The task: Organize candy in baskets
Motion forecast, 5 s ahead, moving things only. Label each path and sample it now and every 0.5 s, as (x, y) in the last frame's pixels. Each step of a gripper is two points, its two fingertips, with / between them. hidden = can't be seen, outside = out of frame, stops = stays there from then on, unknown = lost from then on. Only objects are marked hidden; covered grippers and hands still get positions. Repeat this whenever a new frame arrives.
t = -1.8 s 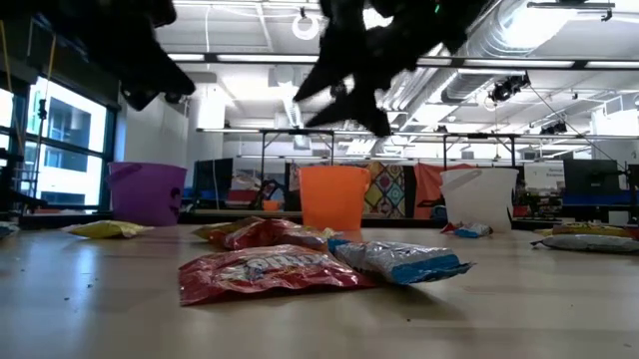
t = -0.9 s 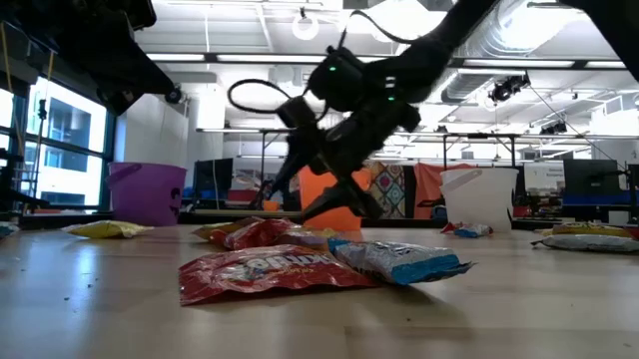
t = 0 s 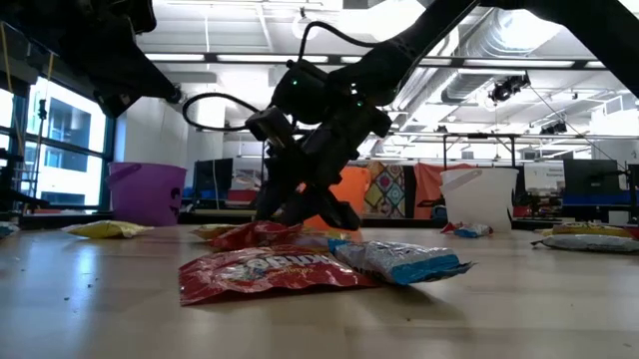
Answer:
yellow candy packet: (227, 232) (255, 176) (302, 125) (409, 104) (465, 136) (481, 157) (482, 165) hidden hidden hidden hidden
robot's left gripper: (172, 93)/(172, 93) (179, 91)/(179, 91) (213, 80)/(213, 80) (235, 75)/(235, 75) (237, 78)/(237, 78) (238, 81)/(238, 81) (237, 81)/(237, 81) (232, 96)/(232, 96) (226, 117)/(226, 117) (220, 125)/(220, 125) (218, 157)/(218, 157)
robot's right gripper: (261, 226)/(270, 235) (259, 190)/(259, 190) (316, 94)/(316, 94) (416, 90)/(416, 90) (475, 127)/(475, 127) (487, 149)/(487, 149) (486, 161)/(486, 161) (478, 176)/(478, 176) (482, 165)/(493, 164) (439, 110)/(443, 111) (386, 111)/(386, 112)

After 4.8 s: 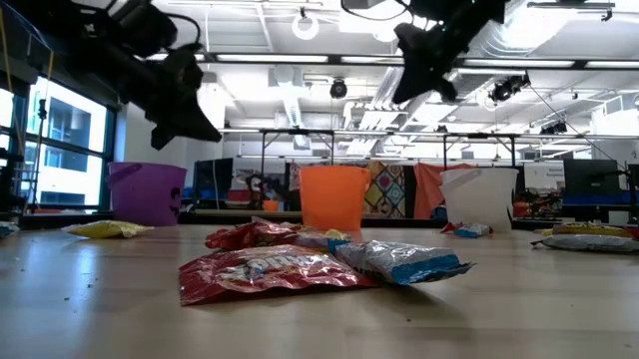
yellow candy packet: (587, 232) (587, 232) (587, 232) (587, 232) (596, 229) (516, 183) (439, 123) hidden hidden hidden hidden
robot's left gripper: (220, 140)/(220, 140) (213, 176)/(213, 176) (217, 173)/(217, 173) (218, 173)/(218, 173) (218, 173)/(218, 173) (218, 173)/(218, 173) (223, 168)/(223, 168) (223, 168)/(223, 168) (224, 168)/(224, 168) (224, 165)/(224, 165) (231, 149)/(231, 149)
robot's right gripper: (394, 104)/(394, 105) (440, 124)/(440, 124) (574, 158)/(570, 169) (572, 224)/(556, 227) (574, 238)/(568, 240) (488, 185)/(488, 185) (437, 124)/(437, 124) (464, 177)/(464, 177) (472, 203)/(473, 204) (464, 168)/(479, 169) (474, 135)/(475, 136)

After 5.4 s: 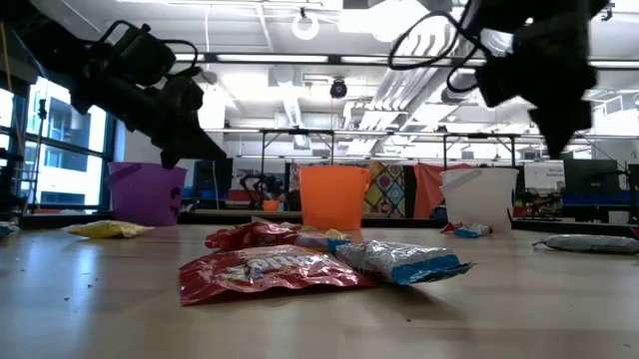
silver candy bar: (590, 243) (590, 243) (583, 238) (546, 208) (395, 143) (351, 159) hidden hidden hidden hidden hidden
robot's right gripper: (555, 153)/(557, 159) (590, 227)/(584, 232) (592, 256)/(584, 255) (536, 212)/(535, 213) (387, 140)/(388, 141) (345, 155)/(346, 155) (336, 181)/(337, 182) (333, 185)/(334, 186) (316, 166)/(326, 171) (308, 133)/(310, 134) (309, 149)/(309, 149)

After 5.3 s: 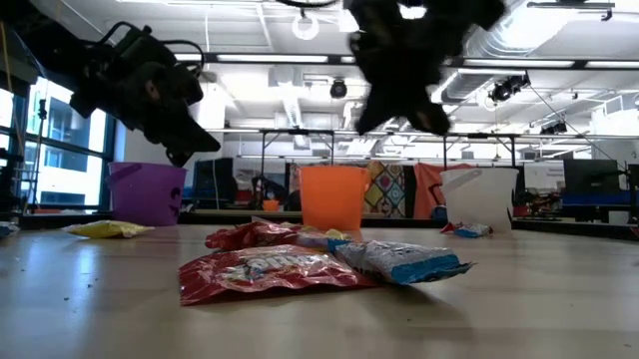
red candy packet: (255, 236) (255, 236) (255, 236) (255, 236) (264, 237) (267, 227) (252, 190) (233, 155) (198, 135) (173, 137) (155, 146)
robot's left gripper: (218, 147)/(218, 147) (198, 167)/(198, 165) (180, 186)/(180, 168) (212, 215)/(214, 198) (222, 243)/(224, 227) (245, 255)/(243, 248) (226, 209)/(226, 209) (226, 143)/(226, 143) (189, 132)/(189, 132) (161, 129)/(161, 129) (147, 139)/(147, 139)
robot's right gripper: (363, 134)/(363, 134) (446, 134)/(446, 134) (474, 132)/(474, 132) (481, 140)/(481, 140) (489, 143)/(489, 143) (499, 142)/(499, 142) (488, 143)/(488, 143) (459, 136)/(459, 136) (457, 143)/(457, 143) stops

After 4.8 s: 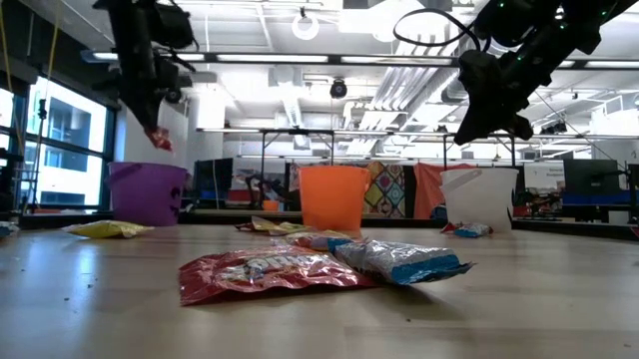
red candy packet: (158, 139) (152, 157) hidden hidden hidden hidden hidden hidden hidden hidden hidden
robot's left gripper: (151, 131)/(151, 131) (147, 149)/(148, 149) (137, 168)/(138, 168) (149, 187)/(150, 188) (155, 175)/(162, 179) (183, 122)/(191, 120) (116, 98)/(112, 90) (63, 125)/(18, 96) outside outside (28, 116)/(27, 116)

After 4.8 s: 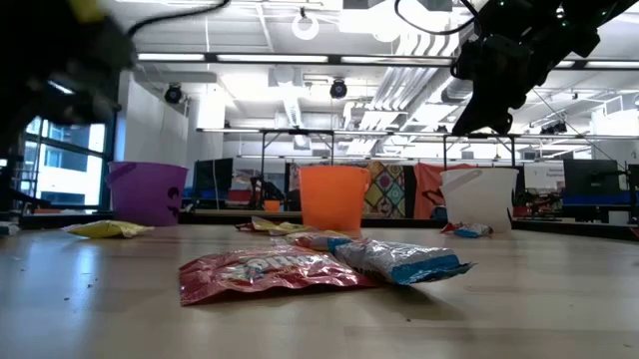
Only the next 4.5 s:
silver candy bar: hidden hidden hidden hidden hidden hidden hidden (322, 131) (330, 150) (336, 161)
robot's left gripper: outside outside outside outside outside (110, 144)/(110, 143) (296, 113)/(296, 113) (319, 138)/(319, 138) (314, 162)/(314, 162) (328, 165)/(328, 165)

